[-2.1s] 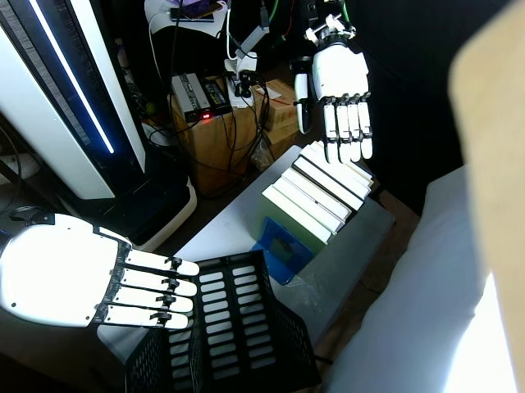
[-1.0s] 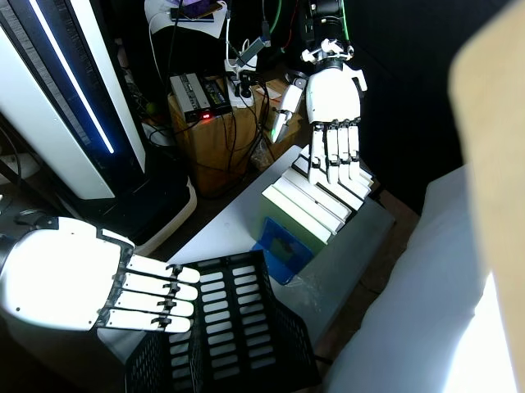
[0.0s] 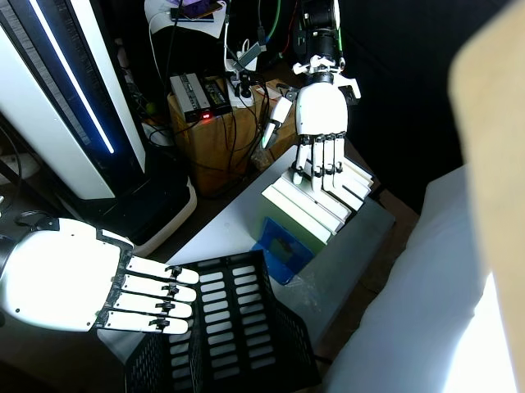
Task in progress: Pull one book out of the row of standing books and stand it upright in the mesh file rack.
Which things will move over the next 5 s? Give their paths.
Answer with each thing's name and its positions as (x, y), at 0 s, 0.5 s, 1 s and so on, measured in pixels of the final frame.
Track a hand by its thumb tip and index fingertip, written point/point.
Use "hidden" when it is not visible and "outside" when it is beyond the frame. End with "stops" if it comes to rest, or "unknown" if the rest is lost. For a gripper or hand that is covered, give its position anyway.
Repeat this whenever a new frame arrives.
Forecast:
beige hardcover book: (313, 197) (311, 197) (300, 190) (285, 184) (276, 181) (267, 179) stops
left robot hand: (149, 264)/(198, 278) (149, 264)/(197, 279) (146, 265)/(195, 281) (146, 266)/(194, 282) (144, 269)/(192, 285) (144, 269)/(192, 285) (143, 269)/(189, 285) (173, 223)/(217, 231) (219, 180)/(256, 176) (245, 160)/(281, 150) (251, 150)/(291, 134)
right robot hand: (263, 147)/(296, 183) (259, 146)/(293, 181) (247, 136)/(281, 172) (232, 124)/(264, 161) (221, 116)/(249, 151) (207, 101)/(229, 145) (229, 102)/(246, 137) (297, 99)/(342, 118) (327, 95)/(381, 103) (330, 91)/(381, 99) (333, 87)/(383, 94)

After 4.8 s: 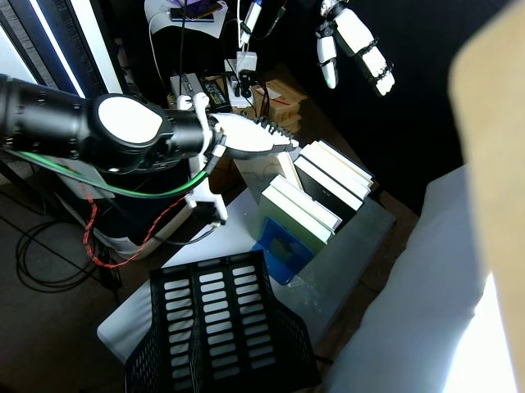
left robot hand: (253, 153)/(291, 139) (249, 145)/(290, 126) (249, 154)/(289, 135) (245, 156)/(285, 138) (244, 153)/(284, 138) (245, 156)/(289, 139) (241, 159)/(284, 141) (237, 162)/(279, 142) (232, 165)/(275, 144) stops

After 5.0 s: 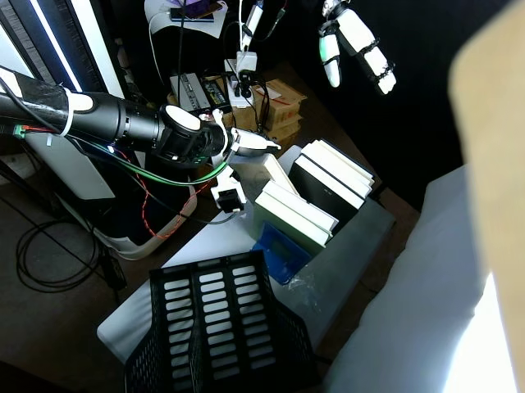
beige hardcover book: (262, 183) (264, 185) (266, 188) (267, 191) (268, 191) (270, 190) (276, 190) (287, 190) (295, 188) (313, 197) (316, 220)
left robot hand: (231, 169)/(274, 147) (235, 177)/(277, 151) (238, 185)/(280, 155) (237, 189)/(279, 158) (239, 186)/(277, 159) (238, 185)/(277, 158) (240, 181)/(282, 156) (246, 177)/(294, 151) (253, 174)/(304, 144) (267, 179)/(323, 156) (280, 192)/(346, 166)
right robot hand: (336, 86)/(386, 93) (340, 92)/(391, 100) (344, 97)/(395, 107) (346, 100)/(399, 109) (347, 101)/(401, 111) (349, 99)/(403, 109) (350, 97)/(405, 106) (350, 96)/(406, 103) (349, 97)/(405, 104) (348, 99)/(404, 107) (348, 104)/(405, 111)

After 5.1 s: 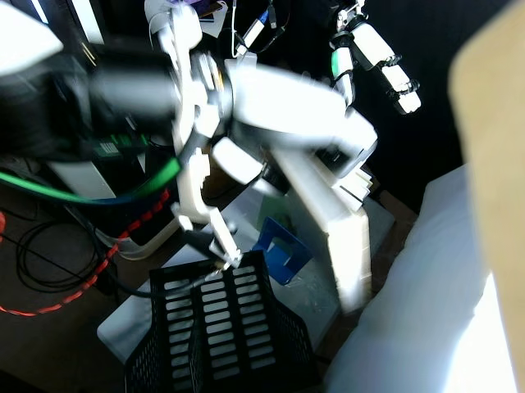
beige hardcover book: (317, 224) (366, 194) (359, 235) (276, 282) (253, 301) (249, 300) (249, 295) (249, 289) (249, 287) (249, 287) (256, 310)
left robot hand: (283, 194)/(351, 168) (317, 176)/(379, 147) (295, 210)/(369, 182) (230, 261)/(302, 246) (206, 275)/(279, 269) (207, 274)/(273, 271) (214, 270)/(271, 269) (220, 265)/(269, 266) (222, 264)/(268, 267) (223, 263)/(267, 269) (232, 284)/(276, 287)
right robot hand: (348, 105)/(405, 112) (346, 106)/(404, 115) (343, 107)/(399, 117) (339, 107)/(394, 120) (338, 108)/(393, 119) (337, 108)/(392, 118) (337, 107)/(391, 117) (336, 107)/(390, 116) stops

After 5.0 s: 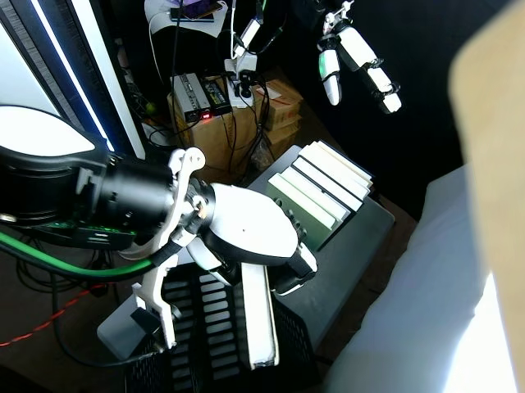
beige hardcover book: (256, 310) (255, 326) (250, 325) (251, 315) (250, 323) (249, 331) (245, 336) (249, 296) stops
left robot hand: (232, 284)/(276, 287) (234, 300)/(274, 309) (232, 300)/(273, 307) (234, 291)/(278, 293) (232, 299)/(273, 305) (231, 304)/(275, 311) (226, 311)/(270, 322) (220, 304)/(298, 312) (226, 284)/(300, 289) (245, 252)/(305, 223) (255, 201)/(312, 180)
right robot hand: (335, 104)/(388, 112) (335, 105)/(388, 113) (334, 105)/(387, 114) (334, 106)/(387, 115) (334, 107)/(387, 116) (334, 108)/(387, 117) (334, 108)/(387, 117) (334, 108)/(387, 117) (333, 107)/(387, 117) (333, 104)/(394, 112) (328, 93)/(404, 103)

